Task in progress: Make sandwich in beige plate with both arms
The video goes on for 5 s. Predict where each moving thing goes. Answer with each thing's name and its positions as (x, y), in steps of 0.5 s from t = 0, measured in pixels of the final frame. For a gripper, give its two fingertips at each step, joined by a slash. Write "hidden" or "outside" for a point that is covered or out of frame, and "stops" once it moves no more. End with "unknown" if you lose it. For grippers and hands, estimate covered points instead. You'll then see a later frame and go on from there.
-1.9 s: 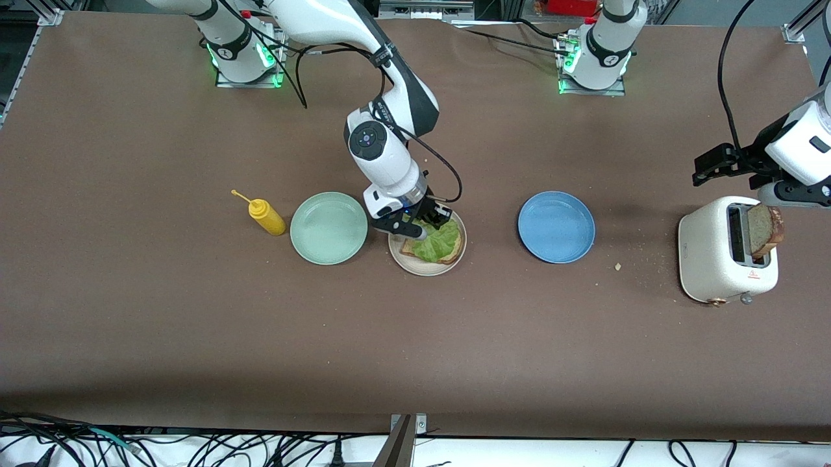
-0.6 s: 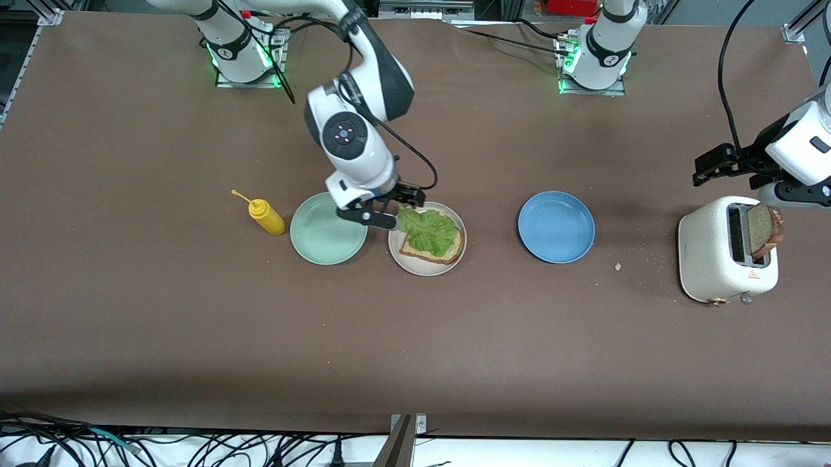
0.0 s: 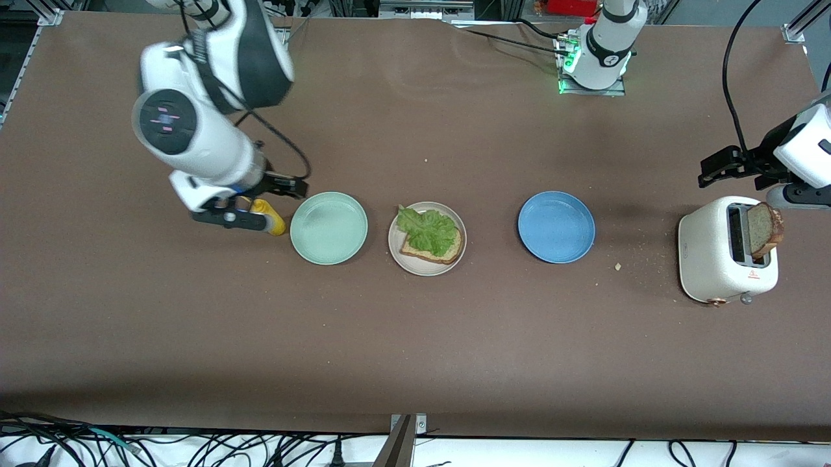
toasted bread slice: (762, 231) (762, 231) (762, 231) (762, 231) (763, 231) (768, 231) (773, 231) (768, 228) (736, 216) (671, 214) (597, 216)
robot's left gripper: (702, 181)/(754, 184) (728, 189)/(781, 187) (760, 213)/(810, 212) (755, 224)/(802, 224) (754, 229)/(798, 229) (753, 232)/(779, 232) (768, 232)/(774, 232) (793, 225)/(798, 226) (760, 212)/(764, 213) (684, 209)/(686, 210) (607, 222)/(608, 222)
robot's right gripper: (256, 188)/(299, 195) (174, 192)/(219, 198) (85, 184)/(133, 191) (87, 156)/(136, 161) (77, 146)/(124, 153) (82, 151)/(130, 157) (89, 152)/(138, 156) stops

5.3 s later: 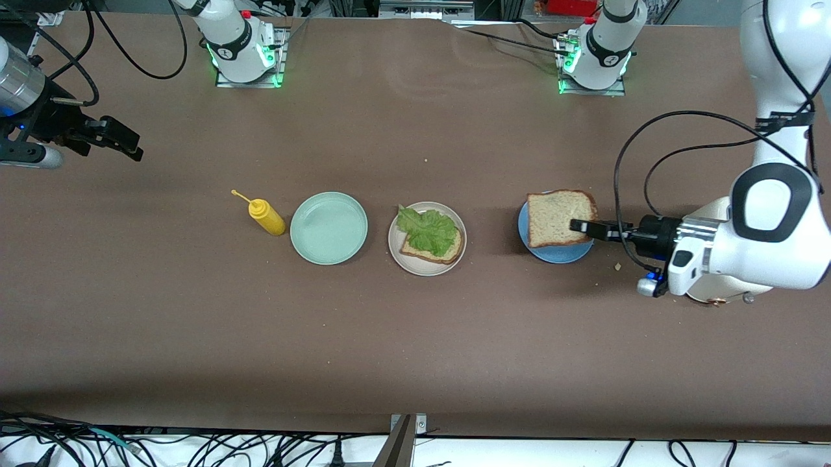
toasted bread slice: (561, 218) (493, 235) (456, 235) (431, 234) stops
robot's left gripper: (570, 223)/(572, 223) (499, 239)/(501, 238) (450, 235)/(452, 235) (438, 237)/(440, 237) (430, 232)/(433, 232) (429, 230)/(433, 230) (434, 237)/(454, 240) (463, 253)/(487, 256) (521, 263)/(551, 266) (600, 252)/(638, 257) (667, 217)/(712, 220)

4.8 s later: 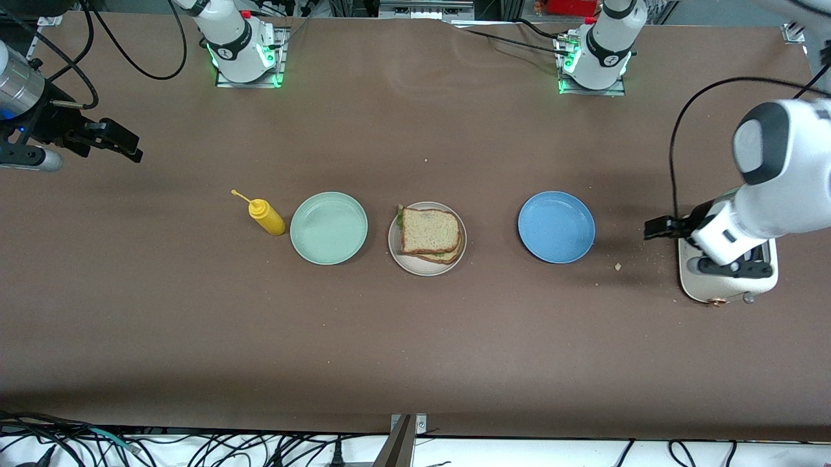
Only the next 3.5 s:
robot's left gripper: (646, 235)/(688, 238) (689, 190)/(737, 194) (714, 159)/(766, 160) (725, 160)/(779, 159) (721, 164)/(776, 163) (716, 166)/(771, 165) stops

